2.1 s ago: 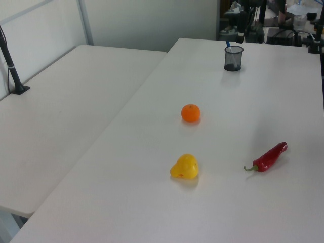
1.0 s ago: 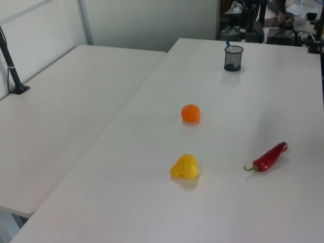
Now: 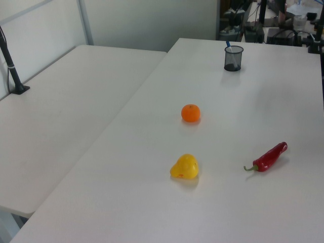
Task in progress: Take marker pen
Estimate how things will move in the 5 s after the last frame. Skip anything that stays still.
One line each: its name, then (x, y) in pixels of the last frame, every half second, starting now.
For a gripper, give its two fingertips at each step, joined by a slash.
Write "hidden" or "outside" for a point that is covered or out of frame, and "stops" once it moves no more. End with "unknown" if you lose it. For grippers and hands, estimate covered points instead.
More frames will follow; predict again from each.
blue and white marker pen: (232, 54) (232, 54) (232, 54) (232, 54) (232, 54) (232, 54) (232, 54) (232, 48) (233, 30) (233, 14) (233, 17)
gripper: (244, 9)/(232, 16) (243, 10)/(231, 15) (239, 20)/(228, 25) (237, 32)/(226, 37) (236, 37)/(226, 42) (233, 42)/(224, 47) (228, 44)/(226, 45) (228, 40)/(226, 41) (230, 17)/(227, 18) outside outside/(223, 0)

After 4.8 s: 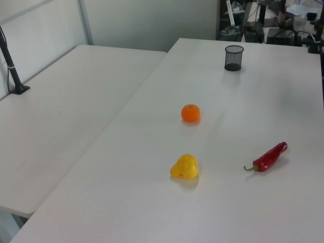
blue and white marker pen: (230, 11) (239, 29) (252, 52) (252, 80) (246, 103) (239, 119) (238, 123) stops
gripper: outside (229, 16)/(227, 17) (239, 47)/(238, 48) (241, 83)/(241, 84) (227, 100)/(226, 102) (224, 115)/(223, 117) (222, 116)/(220, 121) (222, 103)/(216, 113) (229, 66)/(222, 74) (256, 30)/(248, 36) (254, 27)/(246, 33)

